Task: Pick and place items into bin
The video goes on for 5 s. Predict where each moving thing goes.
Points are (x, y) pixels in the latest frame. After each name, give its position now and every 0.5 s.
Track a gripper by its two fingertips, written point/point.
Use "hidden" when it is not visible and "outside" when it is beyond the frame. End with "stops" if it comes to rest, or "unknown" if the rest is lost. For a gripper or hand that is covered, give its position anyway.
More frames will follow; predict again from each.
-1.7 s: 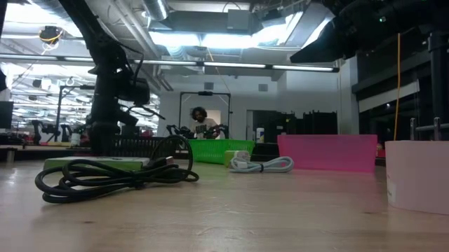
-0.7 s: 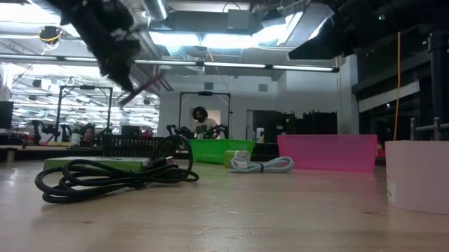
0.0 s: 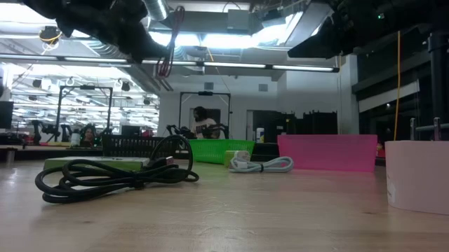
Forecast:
red coiled cable: (170, 43) (180, 36) (198, 37) (219, 41) (233, 41) (246, 42) (258, 49) (270, 56) (300, 76) (321, 99) (325, 106)
robot's left gripper: (170, 54)/(169, 54) (180, 45)/(180, 45) (198, 51)/(198, 51) (224, 54)/(224, 54) (244, 55)/(244, 55) (245, 54)/(245, 54) (235, 63)/(234, 60) (205, 65)/(203, 63) (195, 64)/(194, 63) (198, 58)/(198, 57) (198, 61)/(198, 60)
robot's right gripper: (290, 57)/(290, 57) (289, 52)/(289, 53) (267, 38)/(268, 43) (246, 38)/(247, 46) (240, 37)/(241, 44) (241, 42)/(241, 43) (243, 41)/(243, 41) (265, 56)/(265, 56) (298, 81)/(298, 81) (323, 106)/(323, 106) (326, 114)/(326, 114)

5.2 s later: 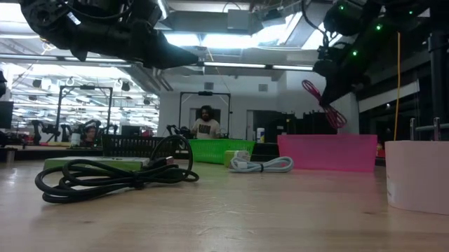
red coiled cable: (325, 105) (324, 109) (325, 124) hidden hidden hidden hidden hidden hidden hidden hidden
robot's left gripper: (198, 61)/(198, 60) (198, 61)/(198, 60) (198, 61)/(198, 60) (198, 61)/(198, 60) (198, 61)/(198, 60) (198, 61)/(198, 60) (195, 73)/(195, 73) (191, 77)/(191, 77) (180, 89)/(180, 89) (161, 107)/(161, 107) (100, 119)/(100, 119)
robot's right gripper: (324, 107)/(324, 107) (322, 107)/(322, 107) (328, 130)/(328, 130) (330, 143)/(330, 143) (330, 143)/(332, 141) (313, 130)/(313, 130) (290, 92)/(290, 92) (266, 83)/(266, 83) (266, 80)/(266, 80) (248, 84)/(248, 84) (221, 94)/(221, 94)

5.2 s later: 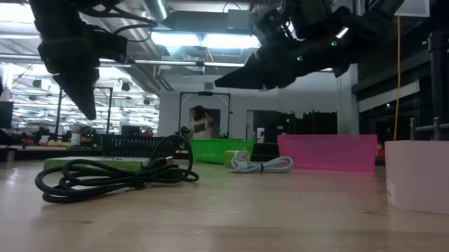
flat green and white box: (97, 165) (97, 165) (97, 165) (97, 165) (98, 164) (103, 160) (105, 160) (106, 160) stops
robot's left gripper: (93, 119)/(93, 119) (70, 145)/(70, 145) (78, 144)/(78, 144) (78, 155)/(78, 155) (76, 158)/(76, 158) (79, 165)/(79, 165) (81, 166)/(81, 166) (84, 165)/(84, 165) (87, 164)/(87, 164) (90, 162)/(90, 162) (91, 162)/(91, 162)
robot's right gripper: (217, 87)/(217, 87) (217, 83)/(217, 84) (216, 82)/(216, 82) (216, 82)/(216, 82) (216, 82)/(216, 82) (216, 82)/(216, 82) (218, 83)/(218, 89) (199, 94)/(202, 102) (168, 116)/(174, 127) (151, 130)/(163, 146) (150, 135)/(168, 156)

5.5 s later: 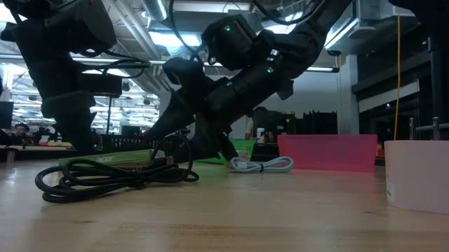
flat green and white box: (110, 160) (113, 160) (115, 156) (116, 152) (118, 143) (142, 123) (171, 97) (180, 97) (189, 97) (198, 97) (216, 97)
robot's left gripper: (92, 161)/(92, 161) (96, 160)/(96, 160) (98, 160)/(98, 160) (98, 159)/(98, 159) (89, 137)/(89, 137) (95, 94)/(95, 94) (101, 87)/(101, 87) (106, 85)/(106, 84) (112, 96)/(112, 96) (110, 65)/(110, 65) (104, 67)/(104, 67)
robot's right gripper: (149, 145)/(167, 165) (150, 145)/(167, 165) (135, 148)/(153, 168) (138, 149)/(144, 157) (146, 146)/(146, 146) (168, 125)/(169, 126) (195, 101)/(195, 101) (213, 102)/(213, 103) (209, 103)/(209, 104) (214, 102)/(214, 102) (226, 103)/(226, 104)

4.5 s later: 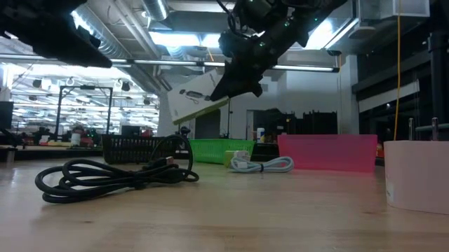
flat green and white box: (198, 97) (216, 97) (228, 97) (224, 109) (221, 120) (221, 125) (221, 127) (219, 134) (219, 139) (220, 145) (220, 149)
robot's left gripper: (110, 65)/(110, 65) (104, 67)/(104, 67) (104, 67)/(104, 67) (109, 54)/(109, 54) stops
robot's right gripper: (214, 102)/(214, 102) (226, 103)/(226, 104) (238, 103)/(238, 104) (234, 116)/(235, 116) (229, 126)/(229, 127) (227, 130)/(228, 131) (226, 131)/(230, 132) (226, 131)/(230, 133) (222, 130)/(233, 133) (216, 123)/(226, 126) (213, 111)/(216, 111)

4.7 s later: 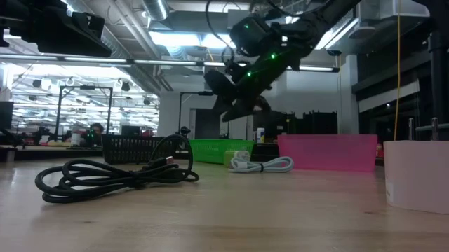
robot's left gripper: (109, 54)/(109, 54) (109, 54)/(109, 54) (112, 48)/(112, 48) (117, 33)/(117, 33) (127, 50)/(127, 50) (139, 46)/(139, 46) (145, 42)/(145, 42) (142, 43)/(142, 43) stops
robot's right gripper: (213, 119)/(223, 123) (220, 97)/(220, 97) (241, 89)/(241, 89) (269, 81)/(269, 81) (281, 81)/(281, 81) (335, 90)/(335, 90) (392, 42)/(392, 42) outside outside/(443, 96) outside/(442, 147) outside/(427, 167)

